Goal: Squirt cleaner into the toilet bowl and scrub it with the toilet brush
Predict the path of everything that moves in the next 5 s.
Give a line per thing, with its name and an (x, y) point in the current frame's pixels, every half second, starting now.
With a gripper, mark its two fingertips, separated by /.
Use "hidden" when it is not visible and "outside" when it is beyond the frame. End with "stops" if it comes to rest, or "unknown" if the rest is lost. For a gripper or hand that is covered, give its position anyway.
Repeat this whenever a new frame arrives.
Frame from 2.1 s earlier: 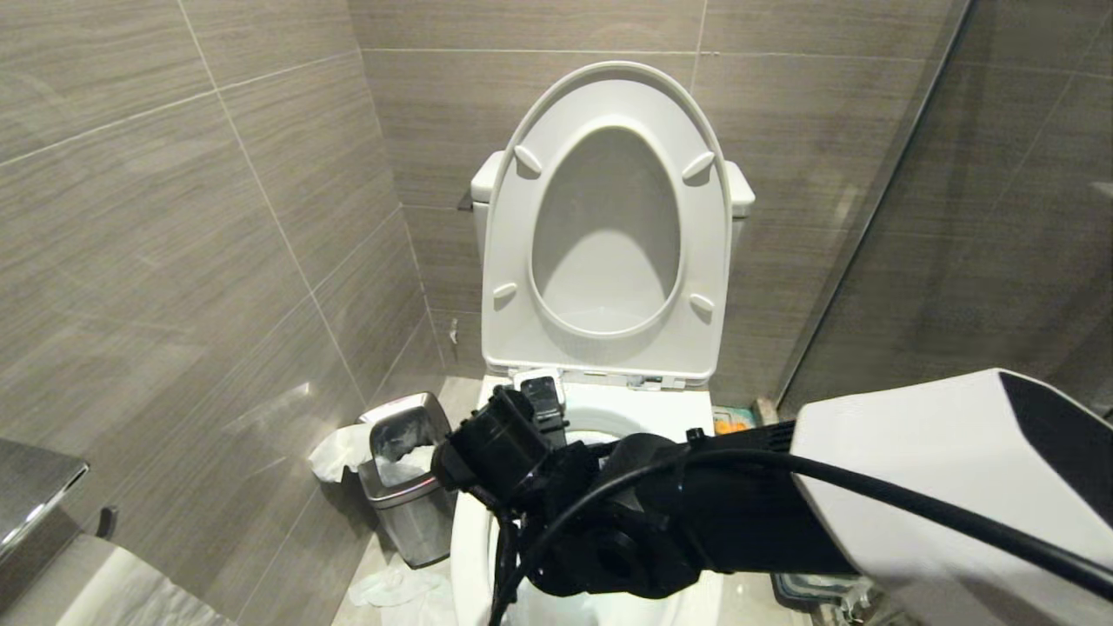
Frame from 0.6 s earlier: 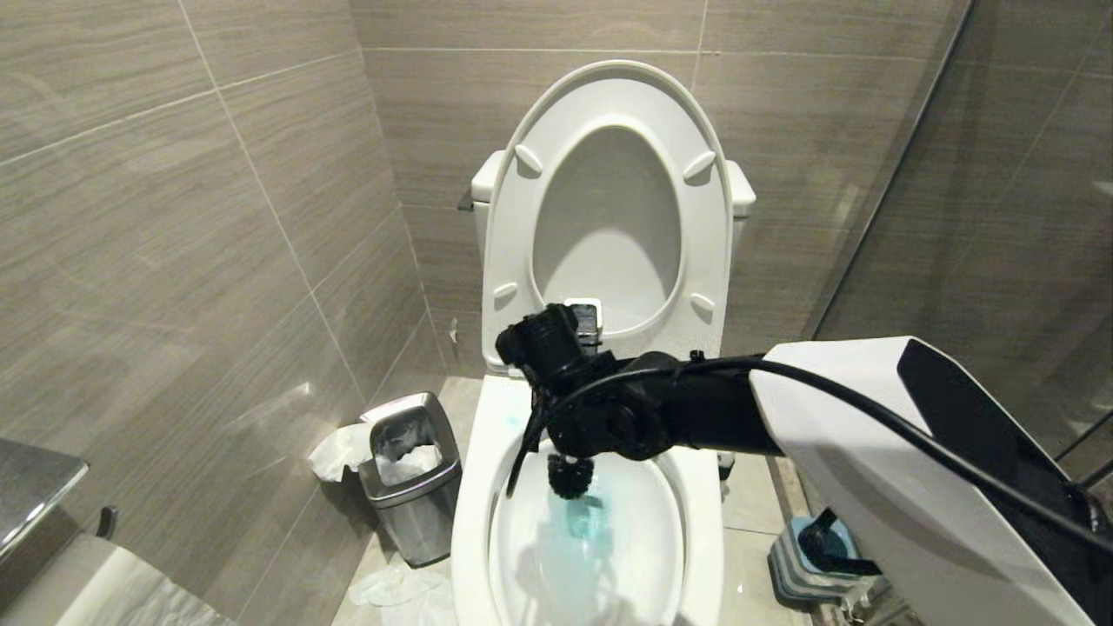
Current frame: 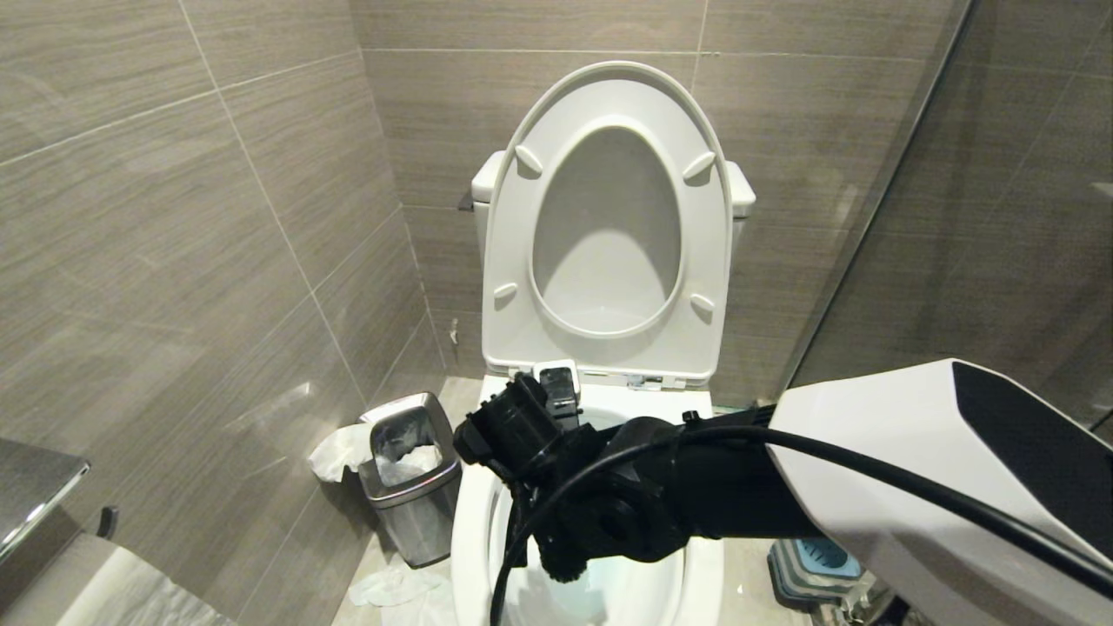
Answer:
white toilet brush with black bristles: (560, 511) (628, 474) (611, 444) (584, 459) (572, 453) (566, 461) (565, 489) (558, 467) (594, 518) (574, 516) (578, 452)
robot's right gripper: (561, 440)/(572, 439) (631, 409)/(642, 409) (614, 354)/(625, 353) (582, 398)/(591, 397) (573, 399)/(582, 398) (569, 390)/(579, 389) (560, 433)/(569, 433) (553, 409)/(565, 408) (592, 441)/(604, 439) (561, 439)/(572, 438) (551, 378)/(562, 377)

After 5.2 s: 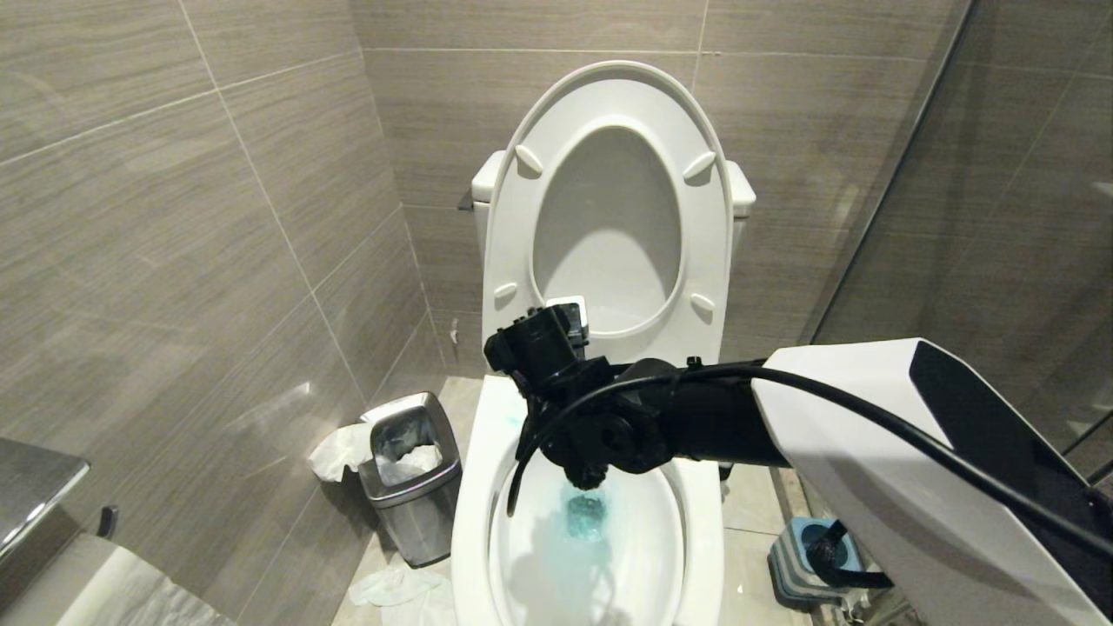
white toilet brush with black bristles: (579, 426) (602, 470) (530, 508) (586, 436) (593, 483) (585, 413) (579, 416) (595, 397) (653, 327) (767, 239) (869, 280)
robot's right gripper: (575, 370)/(585, 370) (597, 403)/(609, 401) (525, 414)/(537, 412) (583, 372)/(593, 372) (591, 415)/(602, 414) (576, 352)/(590, 351) (572, 375)/(585, 374) (580, 384)/(593, 384) (616, 322)/(630, 324) (780, 186)/(795, 189) (888, 238)/(904, 241)

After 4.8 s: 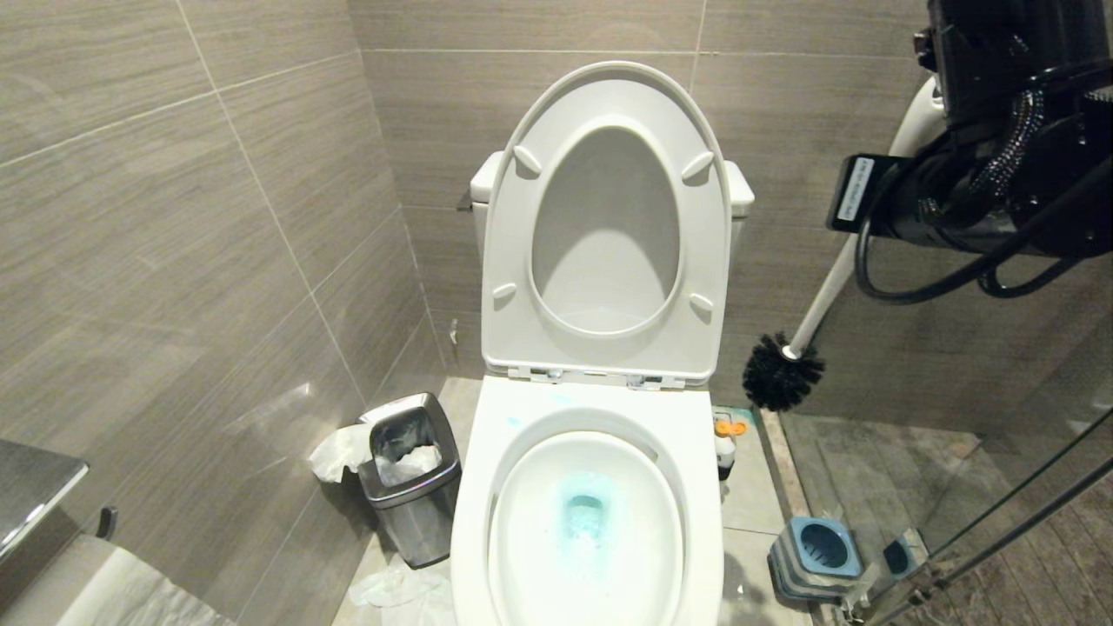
white toilet brush with black bristles: (854, 247) (888, 329) (876, 388) (865, 443) (859, 470) (856, 485) (853, 499) stops
robot's right gripper: (864, 205)/(880, 207) (900, 286)/(914, 289) (896, 349)/(907, 351) (880, 408)/(890, 411) (880, 435)/(890, 437) (873, 459)/(883, 461) (862, 467)/(871, 469) (861, 458)/(871, 460) (856, 456)/(868, 458) (838, 453)/(886, 461) (841, 453)/(906, 464)

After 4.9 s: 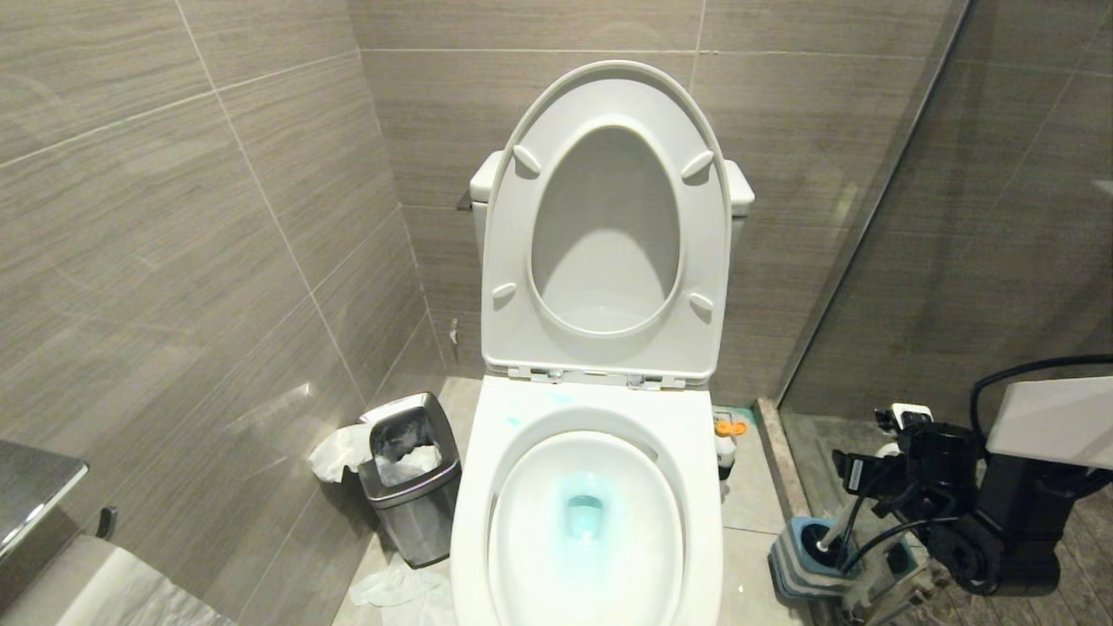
robot's right gripper: (838, 451)/(900, 461) (851, 446)/(925, 457) (884, 417)/(949, 419) (960, 367)/(962, 367) (1081, 333)/(1083, 333) outside outside outside stops

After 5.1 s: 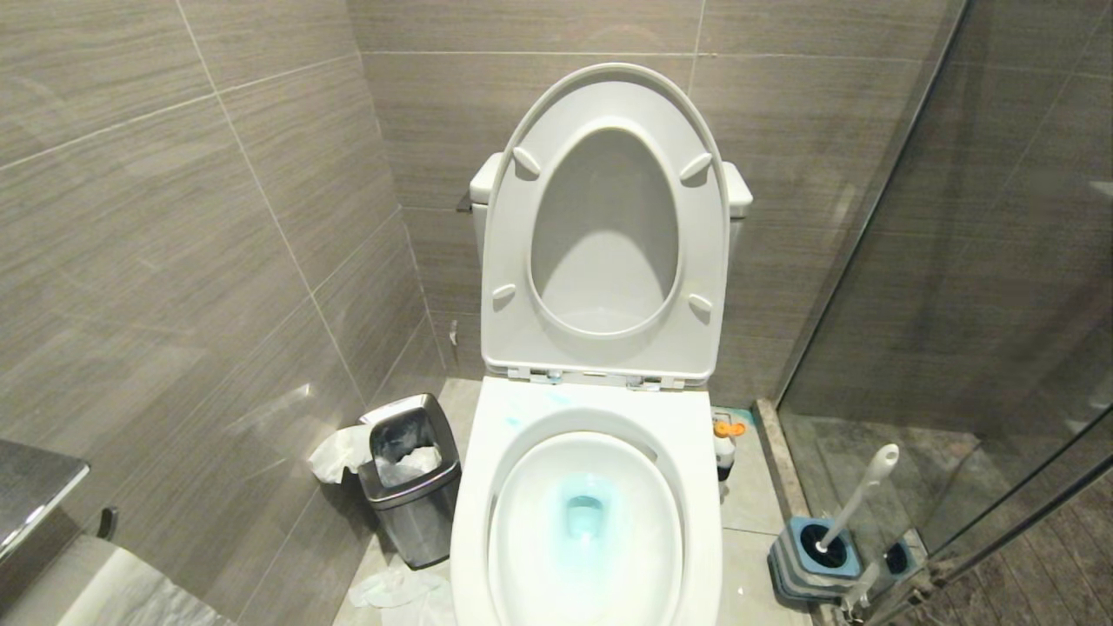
white tissue wad: hidden hidden hidden hidden hidden hidden hidden (292, 14) (299, 60) (302, 86) (307, 97)
robot's left gripper: outside outside outside outside outside outside outside (296, 0)/(298, 0) (315, 61)/(317, 61) (309, 89)/(312, 89) (314, 100)/(316, 100)

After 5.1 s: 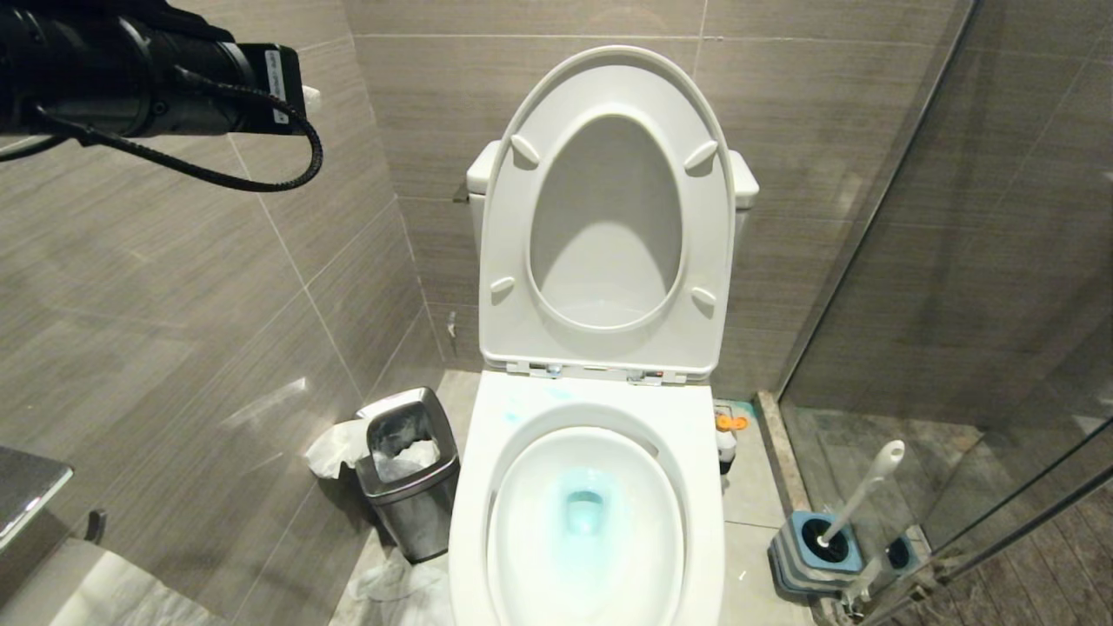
white toilet brush with black bristles: (859, 499) (872, 482) (885, 470) (898, 461) (908, 454) stops
chrome flush lever: (459, 195) (445, 153) (428, 114) (411, 75) (400, 56) hidden hidden hidden hidden hidden hidden
white tissue wad: (308, 99) (332, 50) hidden hidden hidden (387, 15) (399, 54) (402, 68) (409, 92) stops
robot's left gripper: (314, 101)/(317, 101) (330, 69)/(333, 69) outside outside outside (399, 9)/(402, 9) (412, 53)/(414, 53) (427, 93)/(429, 93) (438, 123)/(440, 123) (436, 131)/(438, 131) (403, 65)/(406, 66)

